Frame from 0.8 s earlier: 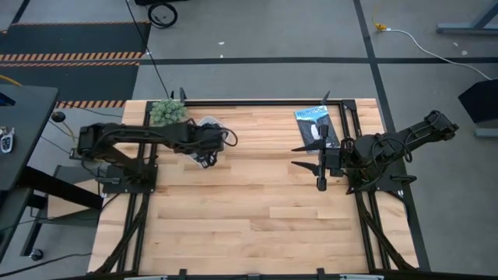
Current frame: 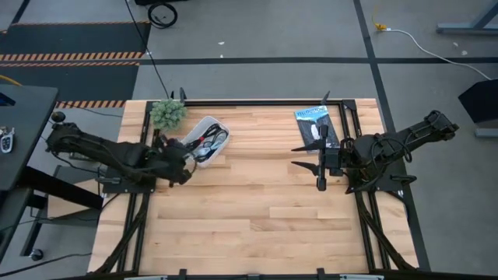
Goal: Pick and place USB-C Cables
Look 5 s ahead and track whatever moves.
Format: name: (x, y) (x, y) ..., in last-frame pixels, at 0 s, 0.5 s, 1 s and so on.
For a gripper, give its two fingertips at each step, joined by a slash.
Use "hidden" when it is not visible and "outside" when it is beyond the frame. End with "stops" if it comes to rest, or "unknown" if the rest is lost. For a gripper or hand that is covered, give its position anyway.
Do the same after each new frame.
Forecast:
robot's left gripper: (186, 153)/(188, 156) (193, 158)/(194, 158) (194, 160)/(194, 160) (194, 157)/(194, 157) (188, 153)/(188, 153) (189, 157)/(189, 157) (192, 170)/(192, 170) (193, 167)/(193, 168) stops
robot's right gripper: (291, 162)/(291, 151) (286, 160)/(286, 150) (283, 157)/(284, 146) (283, 157)/(284, 146) (283, 160)/(283, 150) (280, 158)/(279, 148) (296, 169)/(293, 159) (308, 168)/(304, 159) (309, 169)/(306, 160) (306, 172)/(303, 164) (304, 174)/(301, 167)

